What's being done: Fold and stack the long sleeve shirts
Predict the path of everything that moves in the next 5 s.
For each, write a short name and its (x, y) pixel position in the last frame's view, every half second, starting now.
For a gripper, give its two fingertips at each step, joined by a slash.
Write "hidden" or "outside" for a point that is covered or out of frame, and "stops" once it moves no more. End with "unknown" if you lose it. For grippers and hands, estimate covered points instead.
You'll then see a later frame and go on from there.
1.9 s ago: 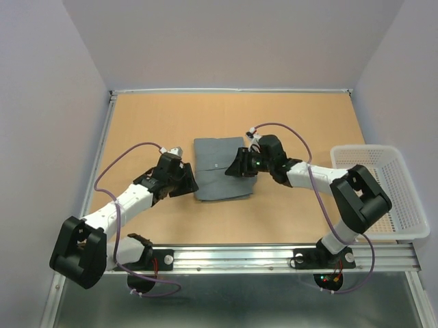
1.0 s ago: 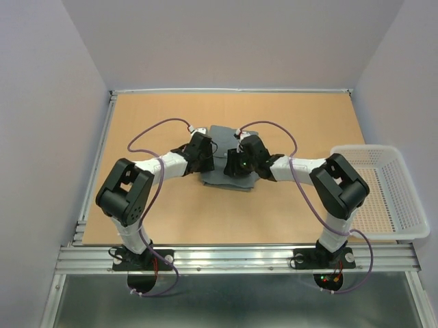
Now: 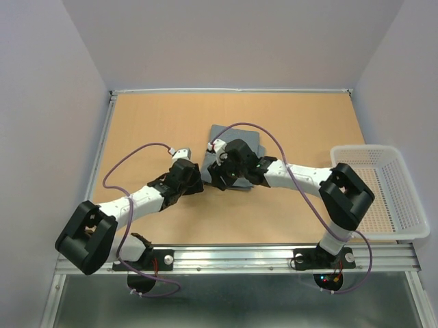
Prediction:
robot's left gripper: (189, 185)/(202, 184) (191, 187)/(203, 184) (192, 186)/(204, 184) (194, 184)/(205, 183) (193, 185)/(205, 183) (195, 184)/(206, 182) (196, 180)/(206, 178) (188, 184)/(197, 180) (182, 180)/(195, 175) (207, 170)/(214, 169) (206, 184)/(206, 184)
robot's right gripper: (213, 184)/(220, 175) (212, 187)/(217, 178) (216, 182)/(216, 182) (216, 183)/(216, 182) (213, 179)/(214, 178) (214, 179)/(214, 179) (213, 180)/(213, 180) (212, 179)/(212, 179) (208, 184)/(212, 179) (228, 169)/(231, 168) (236, 192)/(237, 193)

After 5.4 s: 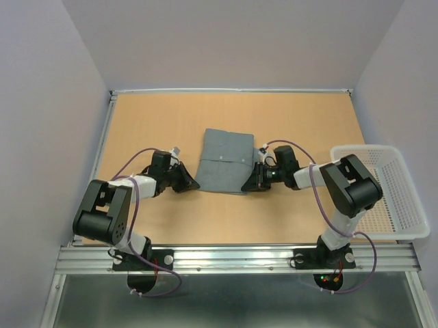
gray long sleeve shirt: (227, 162) (227, 162) (227, 163) (227, 164) (228, 165) (227, 165) (223, 163) (217, 162) stops
robot's left gripper: (199, 185)/(199, 185) (194, 141)/(202, 137) (210, 130)/(215, 127) (205, 137)/(210, 133) (197, 135)/(208, 134) (205, 156)/(215, 158) (198, 169)/(210, 170) (230, 158)/(245, 166) (243, 188)/(252, 201) (238, 184)/(246, 196) (242, 188)/(242, 188)
robot's right gripper: (241, 189)/(242, 189) (233, 133)/(236, 134) (233, 129)/(235, 131) (246, 133)/(249, 136) (243, 135)/(251, 137) (245, 179)/(250, 179) (245, 150)/(250, 150) (262, 135)/(281, 141) (284, 138)/(304, 147) (284, 142)/(303, 151) (283, 144)/(302, 153)

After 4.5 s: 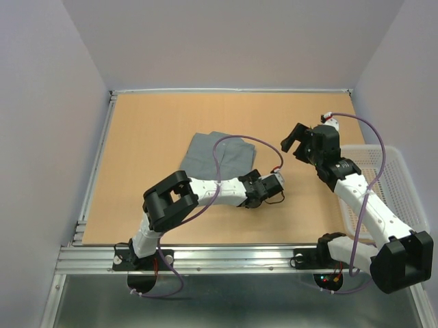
gray long sleeve shirt: (217, 162) (216, 161) (217, 162) (219, 163) (223, 163) (226, 164) (229, 164) (248, 153) (259, 158) (264, 163) (257, 166)
robot's left gripper: (238, 184)/(246, 196) (242, 188)/(242, 188) (243, 186)/(243, 186) (244, 183)/(244, 183) (251, 182)/(251, 182) (254, 183)/(254, 183) (235, 153)/(250, 160) (194, 132)/(212, 134) (194, 134)/(212, 135) (184, 150)/(201, 149) (180, 151)/(197, 148)
robot's right gripper: (284, 142)/(303, 151) (283, 144)/(302, 153) (263, 152)/(277, 164) (251, 159)/(259, 173) (243, 159)/(249, 171) (240, 166)/(241, 167) (244, 161)/(244, 161) (275, 125)/(275, 125) (302, 128)/(302, 128) (245, 169)/(245, 169) (208, 165)/(224, 157)

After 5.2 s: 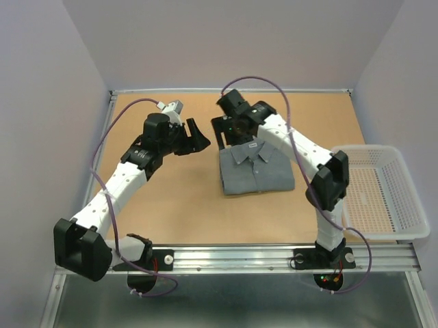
gray long sleeve shirt: (257, 167) (257, 167) (257, 167) (240, 169) (199, 172) (197, 172) (186, 178) (155, 196) (151, 198) (149, 197) (136, 184)
robot's left gripper: (194, 145)/(209, 142) (215, 176)/(229, 172) (219, 174)/(228, 172) (210, 173)/(210, 173) (150, 167)/(163, 166) (198, 145)/(215, 141) (205, 164)/(220, 163) (158, 173)/(174, 171) (163, 184)/(176, 174) (140, 193)/(155, 176) (123, 181)/(141, 171)
robot's right gripper: (222, 147)/(240, 142) (273, 137)/(293, 142) (274, 138)/(294, 143) (273, 138)/(293, 143) (269, 141)/(288, 145) (269, 141)/(289, 144) (268, 142)/(288, 143) (265, 143)/(283, 144) (264, 143)/(283, 144) (266, 141)/(285, 142) (269, 139)/(289, 139)

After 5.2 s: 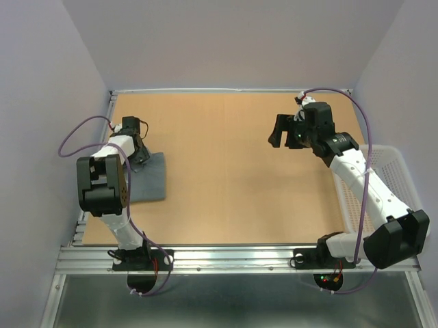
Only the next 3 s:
robot's left gripper: (119, 170)/(139, 163) (101, 159)/(124, 152) (131, 144)/(154, 137) (58, 149)/(84, 129) (22, 235)/(46, 216) (44, 241)/(67, 227) (47, 238)/(67, 224)
robot's right gripper: (269, 139)/(288, 140) (267, 141)/(286, 141) (267, 141)/(286, 141) (296, 124)/(321, 128) (371, 145)/(399, 154) (373, 161)/(401, 170) (370, 161)/(399, 170)

